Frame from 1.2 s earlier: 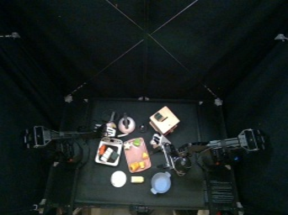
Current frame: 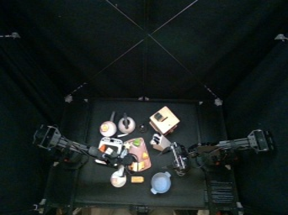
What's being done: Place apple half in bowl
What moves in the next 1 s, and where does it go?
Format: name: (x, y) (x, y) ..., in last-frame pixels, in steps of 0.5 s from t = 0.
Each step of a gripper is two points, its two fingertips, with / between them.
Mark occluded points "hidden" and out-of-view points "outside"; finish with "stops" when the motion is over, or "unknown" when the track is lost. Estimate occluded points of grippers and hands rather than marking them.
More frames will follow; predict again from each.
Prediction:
toy apple half: (141, 165) (150, 178) (154, 180)
robot's left gripper: (140, 165)/(137, 176) (153, 176)/(148, 187) (157, 178)/(152, 188)

